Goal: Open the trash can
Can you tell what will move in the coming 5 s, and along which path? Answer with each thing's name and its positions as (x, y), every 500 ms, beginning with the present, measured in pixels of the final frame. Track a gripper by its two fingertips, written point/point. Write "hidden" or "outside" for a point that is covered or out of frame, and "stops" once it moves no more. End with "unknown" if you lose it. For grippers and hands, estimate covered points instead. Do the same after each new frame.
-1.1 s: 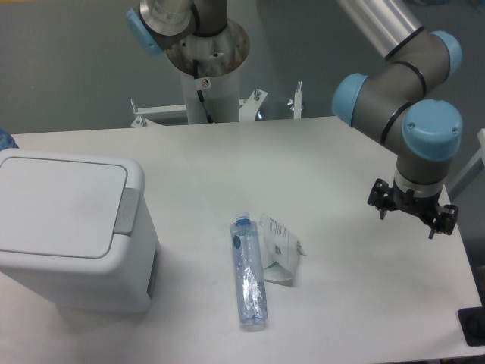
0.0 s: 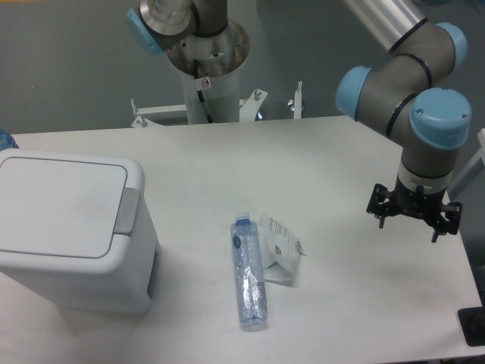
gripper: (434, 238)/(385, 225) (413, 233)/(360, 227) (378, 215)/(323, 211) (304, 225)/(247, 218) (227, 222)/(169, 208) (209, 241)/(147, 235) (191, 218)/(130, 211) (191, 222)/(131, 214) (192, 223)/(134, 216) (191, 223)/(133, 216) (186, 225)/(129, 218)

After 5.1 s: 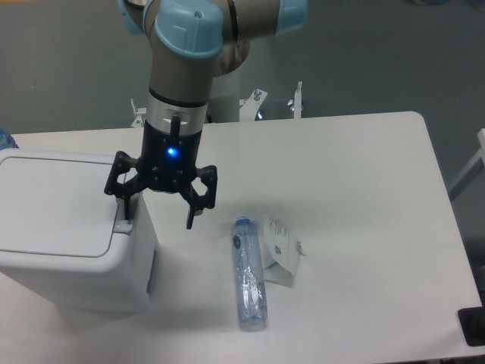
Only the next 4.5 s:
white trash can lid: (58, 206) (58, 206) (58, 206) (21, 176) (3, 174) (2, 182) stops
gripper: (186, 225)/(129, 218) (188, 224)/(130, 217) (195, 222)/(137, 216) (194, 222)/(136, 217) (194, 223)/(136, 217) (194, 223)/(135, 217) (270, 235)/(210, 235) (354, 233)/(297, 234) (417, 231)/(364, 228) (411, 230)/(363, 215)

